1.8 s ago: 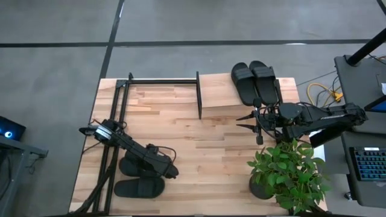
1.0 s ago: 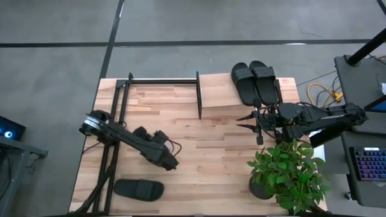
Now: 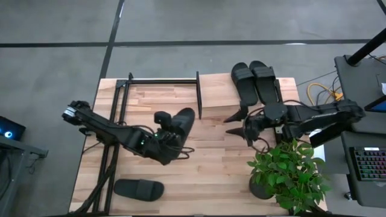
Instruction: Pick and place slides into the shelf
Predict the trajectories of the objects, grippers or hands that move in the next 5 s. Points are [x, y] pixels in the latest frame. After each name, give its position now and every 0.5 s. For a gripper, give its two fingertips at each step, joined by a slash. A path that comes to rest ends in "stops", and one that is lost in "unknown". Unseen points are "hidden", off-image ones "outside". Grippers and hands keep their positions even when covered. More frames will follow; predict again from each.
black slide sandal: [178, 133] [182, 136] [186, 139] [191, 142] [193, 146] [196, 148] [198, 147] [197, 143] [197, 135] [200, 113] [201, 101]
robot's left gripper: [181, 123]/[181, 123] [191, 127]/[191, 127] [194, 129]/[194, 129] [194, 130]/[194, 130] [198, 138]/[198, 138] [201, 140]/[201, 140] [203, 139]/[203, 139] [203, 139]/[203, 139] [191, 120]/[192, 124] [176, 106]/[180, 115] [181, 102]/[184, 110]
robot's right gripper: [225, 131]/[224, 122] [213, 132]/[210, 124] [206, 130]/[202, 122] [211, 127]/[208, 120] [224, 133]/[220, 126] [224, 137]/[220, 130] [222, 139]/[218, 133] [220, 137]/[220, 136] [217, 127]/[217, 126] [220, 112]/[220, 111] [221, 109]/[221, 108]

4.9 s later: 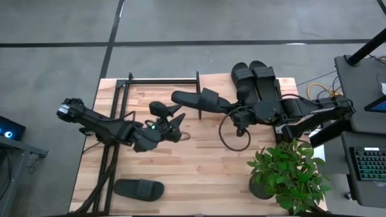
black slide sandal: [201, 101] [201, 102] [201, 103] [203, 109] [206, 117] [210, 121] [211, 111] [215, 98] [223, 90] [229, 91] [229, 92]
robot's left gripper: [181, 104]/[184, 112] [184, 97]/[186, 106] [190, 98]/[191, 101] [194, 105]/[194, 106] [199, 111]/[199, 112] [201, 112]/[201, 114] [200, 110]/[200, 113] [182, 102]/[184, 112] [173, 100]/[176, 110] stops
robot's right gripper: [221, 109]/[221, 108] [221, 109]/[221, 108] [220, 110]/[220, 109] [229, 121]/[229, 114] [229, 125]/[227, 119] [219, 122]/[218, 117] [215, 112]/[215, 112] [222, 92]/[222, 92] [226, 85]/[226, 85] [231, 87]/[231, 87] [229, 91]/[229, 91]

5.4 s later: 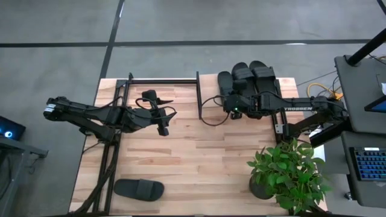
black slide sandal: [139, 190] [139, 190] [139, 190] [139, 190] [139, 190] [139, 190] [140, 190] [140, 190] [141, 190] [144, 168] [153, 146]
robot's left gripper: [173, 101]/[176, 111] [173, 101]/[176, 111] [173, 101]/[176, 111] [170, 113]/[173, 123] [145, 157]/[152, 161] [132, 180]/[141, 182] [137, 186]/[145, 188] [141, 186]/[149, 188] [148, 191]/[153, 192] [155, 171]/[155, 171] [163, 149]/[163, 149]
robot's right gripper: [229, 95]/[229, 92] [230, 98]/[231, 91] [230, 99]/[232, 91] [227, 109]/[229, 100] [225, 107]/[227, 97] [225, 107]/[226, 98] [225, 107]/[227, 98] [225, 107]/[227, 98] [225, 107]/[227, 98] [223, 112]/[224, 102] [217, 144]/[213, 136]

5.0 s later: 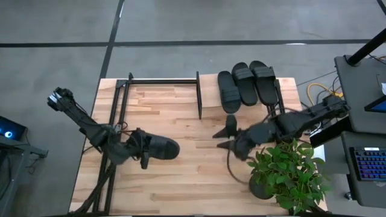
black slide sandal: [153, 146] [159, 143] [162, 145] [167, 143] [173, 146] [173, 145] [187, 119] [201, 93] [210, 84] [212, 89] [212, 90]
robot's left gripper: [163, 149]/[163, 149] [168, 145]/[168, 145] [170, 149]/[170, 149] [176, 147]/[176, 147] [181, 151]/[181, 151] [181, 149]/[181, 149] [178, 134]/[178, 143] [160, 112]/[163, 121] stops
robot's right gripper: [217, 144]/[213, 136] [202, 149]/[198, 146] [192, 153]/[188, 152] [191, 152]/[186, 151] [190, 149]/[186, 148] [189, 149]/[188, 148] [192, 139]/[191, 139] [209, 105]/[209, 104] [213, 92]/[214, 91] [215, 96]/[215, 95] [215, 98]/[215, 97]

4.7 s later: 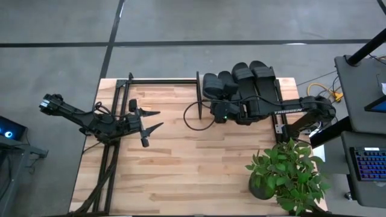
robot's right gripper: [216, 96]/[216, 95] [214, 100]/[214, 99] [214, 107]/[215, 102] [215, 113]/[216, 105] [217, 116]/[218, 107] [212, 115]/[213, 105] [219, 130]/[219, 122] [224, 124]/[224, 124] [228, 112]/[228, 112] [241, 118]/[241, 118] [249, 122]/[249, 122]

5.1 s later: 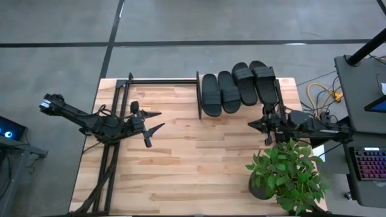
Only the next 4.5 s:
robot's left gripper: [162, 114]/[165, 122] [173, 132]/[174, 135] [179, 116]/[179, 117] [162, 122]/[162, 122] [154, 127]/[154, 127] [154, 129]/[154, 129] [154, 130]/[154, 130] [154, 131]/[154, 131] stops

